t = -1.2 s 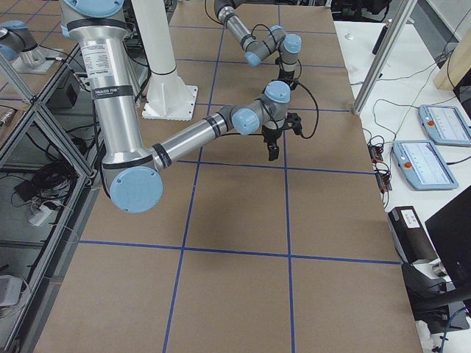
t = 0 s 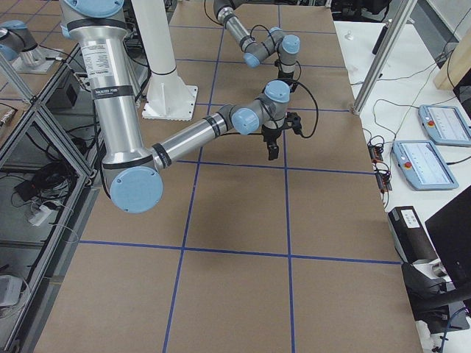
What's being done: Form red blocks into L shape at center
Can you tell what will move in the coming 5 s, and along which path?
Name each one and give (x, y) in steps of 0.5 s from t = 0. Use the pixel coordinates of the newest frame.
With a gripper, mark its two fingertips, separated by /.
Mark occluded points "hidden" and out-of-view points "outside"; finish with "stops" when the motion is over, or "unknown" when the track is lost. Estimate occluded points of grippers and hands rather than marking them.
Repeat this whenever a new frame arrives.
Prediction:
robot's left gripper: (277, 99)/(286, 98) (275, 100)/(285, 99) (275, 100)/(284, 99) (275, 100)/(284, 99) (275, 100)/(284, 99) (272, 99)/(288, 98) (273, 99)/(288, 98) (272, 96)/(287, 95) (268, 88)/(284, 89) (273, 75)/(289, 79) (281, 54)/(293, 60)

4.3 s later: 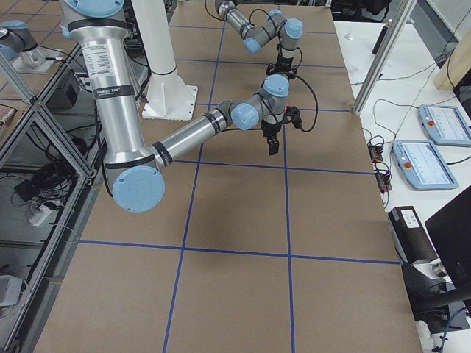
robot's left gripper: (270, 81)/(286, 83) (278, 63)/(292, 68) (283, 39)/(290, 47) (285, 9)/(284, 19) outside/(279, 1) outside outside stops
robot's right gripper: (266, 137)/(271, 154) (270, 137)/(275, 154) (276, 145)/(280, 163) (281, 154)/(284, 173) (281, 173)/(282, 195) (272, 201)/(272, 226) (258, 215)/(255, 241) (252, 219)/(247, 245) (251, 220)/(246, 247) (249, 212)/(244, 238) (248, 211)/(242, 237)

